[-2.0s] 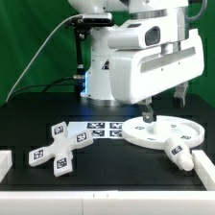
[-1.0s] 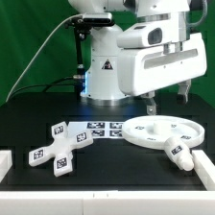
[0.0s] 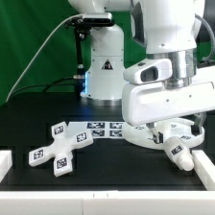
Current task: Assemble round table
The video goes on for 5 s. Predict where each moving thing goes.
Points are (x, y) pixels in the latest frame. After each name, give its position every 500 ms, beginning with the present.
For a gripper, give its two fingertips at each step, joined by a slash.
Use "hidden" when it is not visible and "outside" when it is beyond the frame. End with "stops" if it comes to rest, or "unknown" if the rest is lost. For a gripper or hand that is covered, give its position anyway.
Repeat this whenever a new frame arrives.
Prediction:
white cylindrical table leg: (178, 153) (178, 153) (178, 153) (172, 148) (149, 123) (140, 116) (130, 109) (121, 113) (109, 114) (94, 117) (90, 120)
gripper: (163, 142)/(193, 135) (164, 151)/(195, 143) (163, 159)/(192, 153) (166, 157)/(185, 153) (128, 122)/(146, 118) (129, 123)/(147, 119) (118, 115)/(131, 110) (114, 119)/(119, 113) (101, 121)/(97, 115) (100, 125)/(87, 121) (97, 126)/(79, 124)

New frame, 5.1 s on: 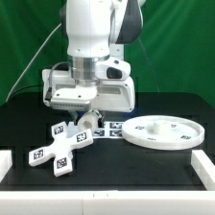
white cylindrical table leg: (90, 121) (87, 124) (87, 126) (87, 127) stops
gripper: (97, 127)/(80, 125) (95, 129)/(77, 129) (98, 135)/(81, 135) (101, 136)/(76, 134) (101, 112)/(74, 107) (119, 110)/(100, 101) (110, 112)/(101, 101) (134, 116)/(146, 106) (134, 114)/(154, 107) (150, 119)/(178, 116) (151, 120)/(179, 118)

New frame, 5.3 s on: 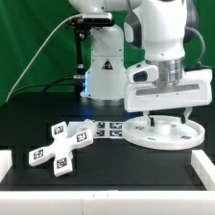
white round tabletop: (163, 132) (166, 132) (168, 130) (166, 127) (162, 122) (164, 131) (158, 136) (155, 141) (147, 148) (140, 162) (143, 165)
gripper: (155, 126)/(182, 123) (157, 129)/(183, 125) (162, 128)/(178, 125) (155, 116)/(171, 113) (157, 115)/(174, 112) (155, 130)/(170, 123) (150, 131)/(165, 124) (144, 137)/(161, 129) (136, 145)/(153, 137) (129, 160)/(147, 151) (132, 163)/(150, 154)

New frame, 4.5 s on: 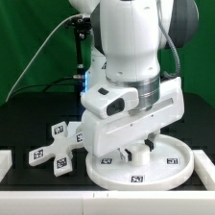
white round tabletop: (140, 162) (143, 165) (144, 170) (144, 172) (144, 174) stops
gripper: (129, 160)/(147, 151) (132, 163)/(150, 154) (133, 167)/(152, 159) (133, 170)/(153, 162) (130, 171)/(156, 161) (115, 129)/(147, 121) (119, 126)/(151, 117) (102, 112)/(133, 107) (101, 113)/(132, 108) (78, 114)/(108, 111) (70, 118)/(99, 119)

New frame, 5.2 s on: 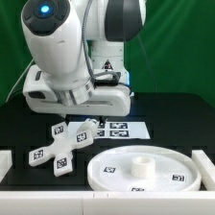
white cylindrical table leg: (88, 128) (88, 128) (88, 128) (88, 129) (87, 129) (93, 126) (110, 110) (116, 108) (124, 106) (126, 113) (130, 121)
gripper: (70, 120)/(100, 121) (68, 122)/(95, 124) (71, 123)/(98, 125) (75, 128)/(102, 131) (79, 129)/(101, 131) (82, 129)/(99, 130) (104, 108)/(121, 108) (110, 108)/(129, 108) (111, 109)/(132, 107) (114, 111)/(137, 109) (113, 116)/(136, 116)

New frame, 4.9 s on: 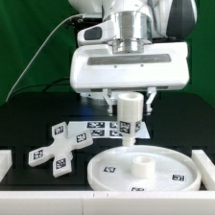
white cylindrical table leg: (130, 118) (136, 129) (146, 136) (145, 140) (144, 141) (140, 141) (141, 141) (141, 141) (140, 142) (144, 142) (144, 143)
gripper: (115, 115)/(139, 115) (131, 125)/(154, 125) (131, 130)/(154, 130) (133, 137)/(156, 137) (133, 138)/(157, 138) (125, 139)/(162, 138) (124, 130)/(164, 126) (128, 131)/(168, 125) (127, 138)/(164, 134) (142, 135)/(146, 134) (144, 135)/(144, 135)

